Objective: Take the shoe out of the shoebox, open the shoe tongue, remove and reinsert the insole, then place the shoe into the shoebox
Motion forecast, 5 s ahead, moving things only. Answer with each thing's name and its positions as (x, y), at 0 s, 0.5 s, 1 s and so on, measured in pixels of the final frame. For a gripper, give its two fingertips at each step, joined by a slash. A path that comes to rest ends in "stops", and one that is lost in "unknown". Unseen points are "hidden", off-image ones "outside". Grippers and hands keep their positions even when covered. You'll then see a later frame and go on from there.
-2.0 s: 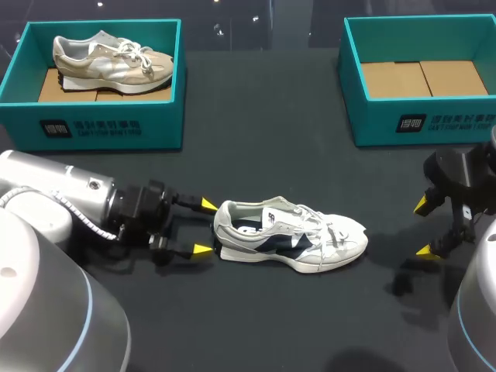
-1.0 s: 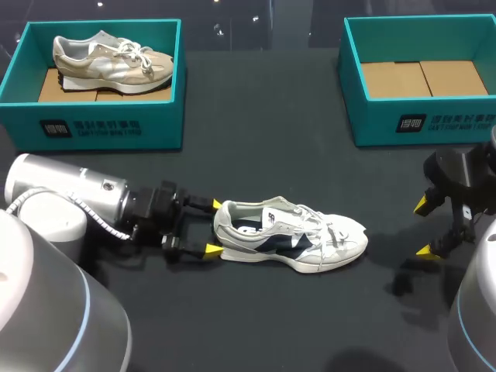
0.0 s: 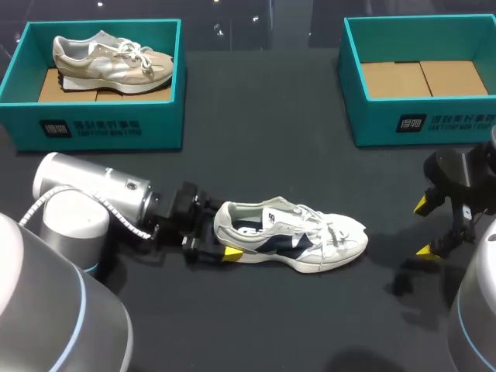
robot's right gripper: (421, 258)/(418, 219) (421, 258)/(418, 219) (421, 258)/(418, 219) (421, 258)/(418, 219) (421, 258)/(418, 219) (384, 246)/(391, 212) (345, 235)/(370, 209) (307, 227)/(343, 207) (293, 218)/(331, 200) (259, 212)/(305, 202) (252, 216)/(300, 206)

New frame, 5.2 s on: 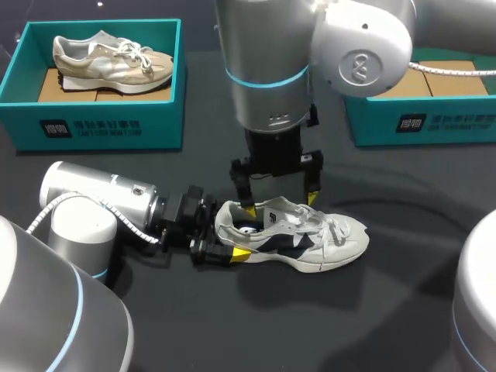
robot's right gripper: (254, 215)/(302, 204) (246, 216)/(292, 206) (247, 222)/(291, 211) (251, 229)/(293, 218) (258, 231)/(298, 219) (269, 231)/(309, 221) (283, 226)/(306, 221) (295, 225)/(296, 225) (305, 219)/(306, 218) (318, 219)/(320, 218) (341, 222)/(343, 222)

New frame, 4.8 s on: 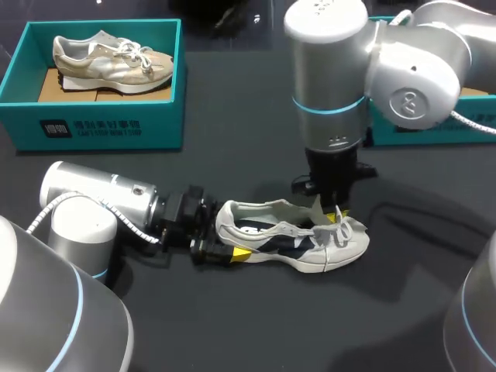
robot's right gripper: (335, 222)/(336, 221) (344, 227)/(357, 225) (348, 231)/(371, 229) (349, 213)/(377, 206) (331, 176)/(344, 167) (292, 160)/(292, 159) (280, 166)/(280, 166) (268, 184)/(268, 184) (269, 189)/(269, 189) (263, 199)/(263, 199) (261, 209)/(261, 209)

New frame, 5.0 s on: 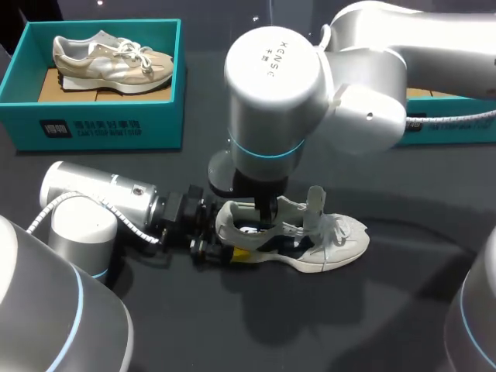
black insole with blue edge: (290, 239) (290, 239) (290, 239) (290, 239) (290, 239) (290, 238) (290, 238) (290, 236) (290, 232) (287, 228) (274, 225)
robot's right gripper: (261, 209)/(261, 209) (258, 221)/(258, 221) (268, 228)/(268, 228) (280, 239)/(281, 225) (284, 240)/(285, 224) (283, 246)/(284, 236) (282, 244)/(282, 242) (288, 237)/(288, 235) (291, 226)/(291, 224) (284, 219)/(284, 218) (266, 216)/(266, 215)

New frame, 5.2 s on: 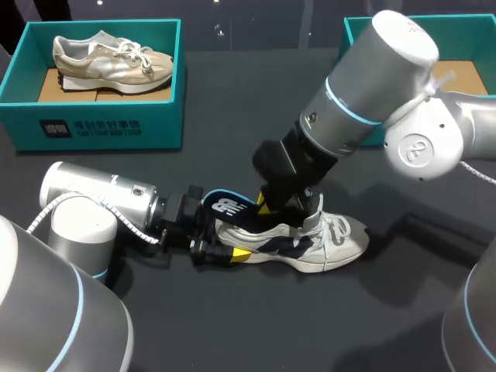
black insole with blue edge: (268, 224) (267, 222) (267, 222) (267, 223) (267, 223) (267, 224) (255, 215) (238, 196) (241, 173) (251, 163) (257, 159)
robot's right gripper: (261, 215)/(261, 214) (263, 221)/(259, 207) (260, 214)/(255, 202) (256, 217)/(252, 206) (249, 223)/(246, 214) (241, 220)/(240, 219) (223, 208)/(222, 207) (211, 196)/(210, 195) (218, 160)/(217, 158) (232, 161)/(231, 159) (240, 148)/(239, 146)

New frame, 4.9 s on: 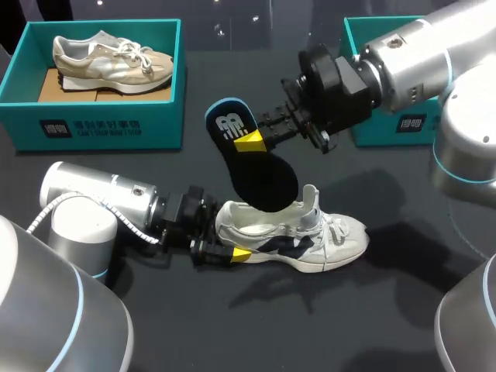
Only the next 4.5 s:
black insole with blue edge: (253, 157) (275, 167) (283, 174) (296, 187) (305, 197) stops
robot's left gripper: (254, 223)/(250, 254) (254, 223)/(250, 254) (254, 223)/(250, 254) (254, 223)/(250, 254) (254, 222)/(250, 254) (250, 217)/(245, 251) (234, 214)/(226, 250) (222, 212)/(215, 248) (217, 210)/(207, 244) (221, 199)/(210, 232)
robot's right gripper: (235, 148)/(234, 146) (259, 153)/(258, 151) (266, 154)/(266, 152) (283, 172)/(283, 171) (292, 176)/(292, 174) stops

